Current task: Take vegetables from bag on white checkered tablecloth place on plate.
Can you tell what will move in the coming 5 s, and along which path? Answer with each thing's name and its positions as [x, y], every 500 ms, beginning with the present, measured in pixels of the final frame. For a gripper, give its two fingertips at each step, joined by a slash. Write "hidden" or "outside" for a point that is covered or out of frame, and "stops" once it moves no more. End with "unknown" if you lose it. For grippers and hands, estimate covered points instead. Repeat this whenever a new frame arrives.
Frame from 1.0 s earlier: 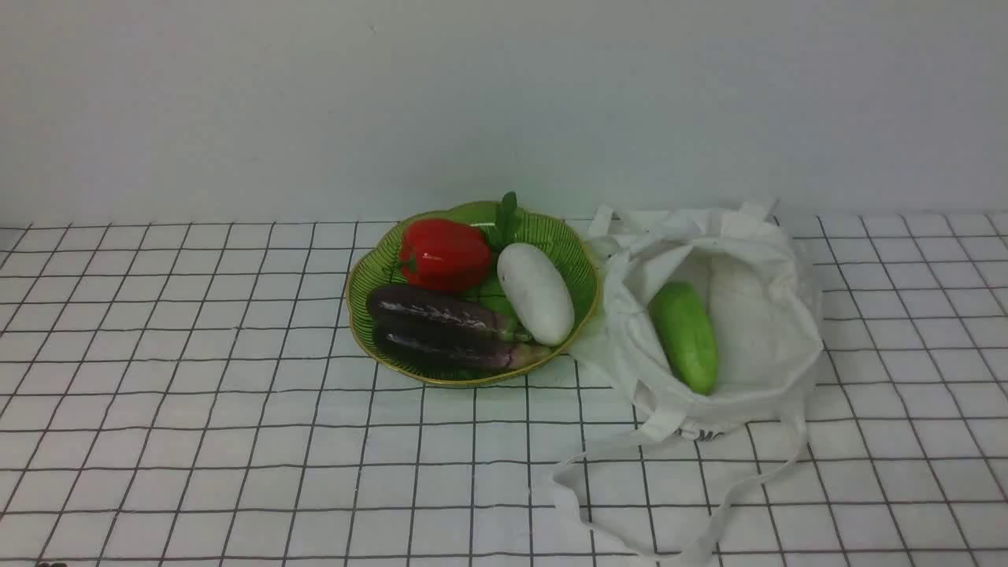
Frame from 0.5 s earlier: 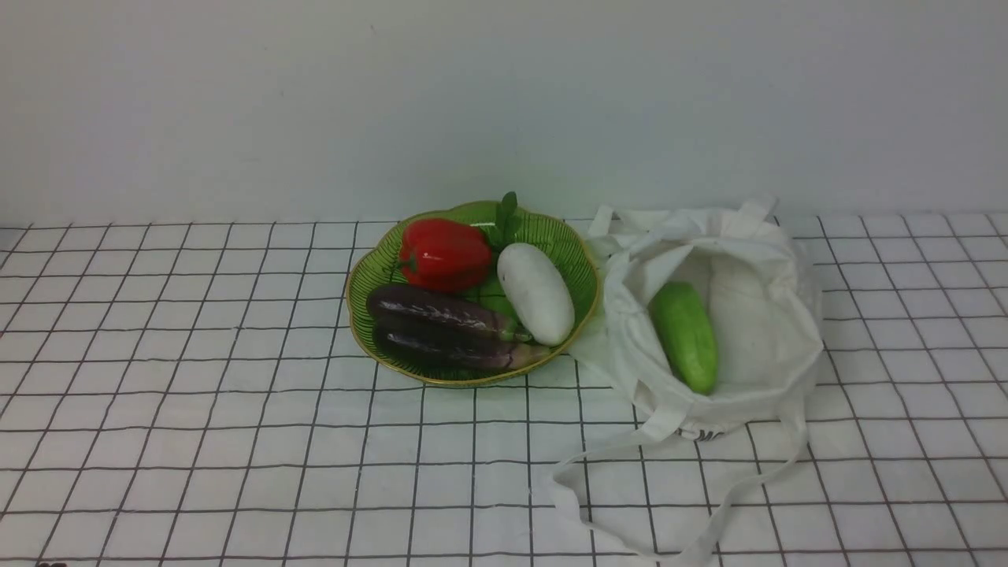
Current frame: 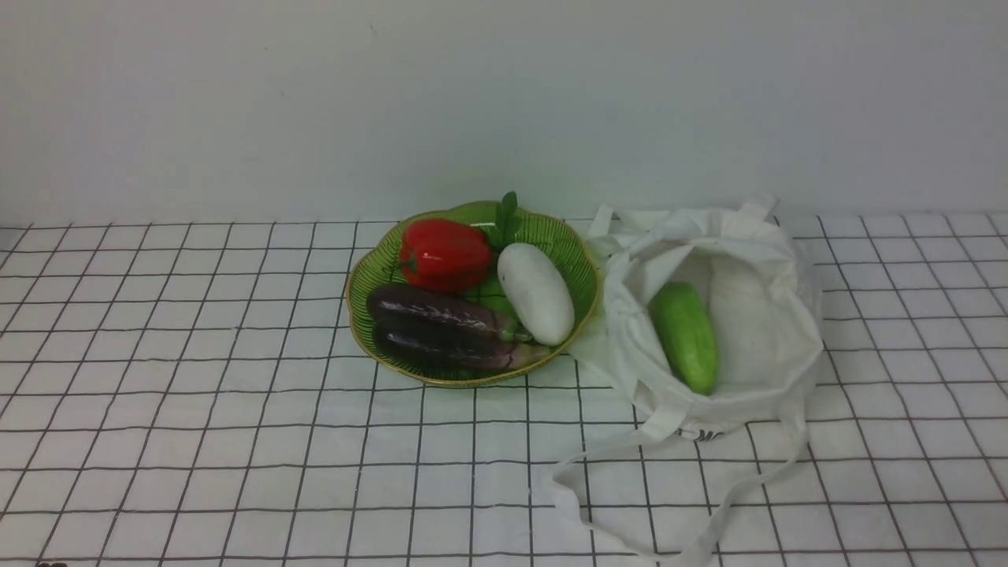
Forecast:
green cucumber: [685, 335] [685, 335] [685, 335] [685, 335] [698, 334] [717, 244] [605, 248] [488, 275] stops
robot's right gripper: outside outside [848, 385]/[850, 386] [698, 327]/[733, 326] [676, 350]/[717, 347] [729, 283]/[779, 278] [491, 234]/[531, 218] [472, 241]/[531, 215] [743, 28]/[744, 28] [936, 209]/[937, 209] [912, 346]/[912, 346]

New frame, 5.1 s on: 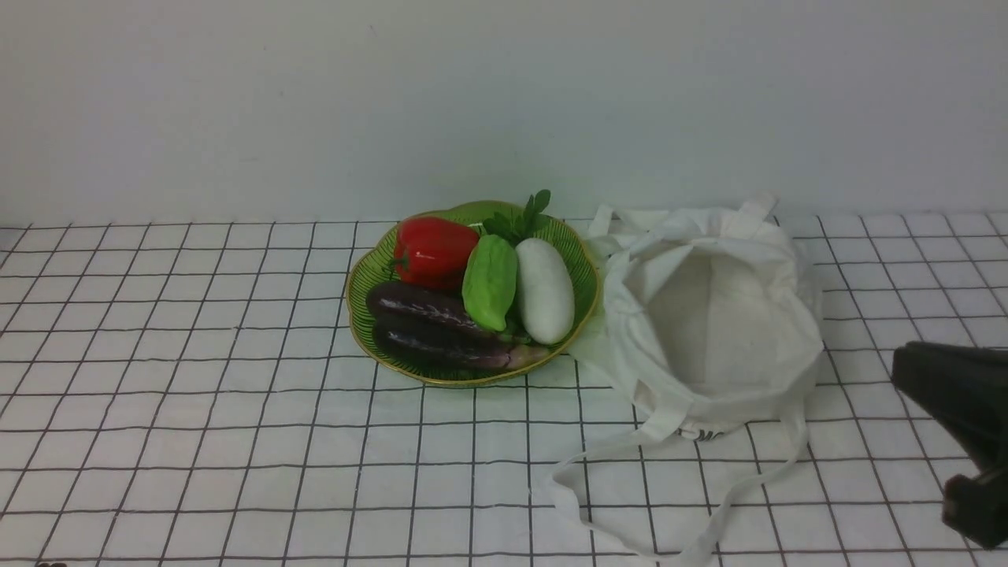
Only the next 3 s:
robot's right gripper: [909, 359]/[909, 359] [907, 376]/[907, 376] outside outside stops

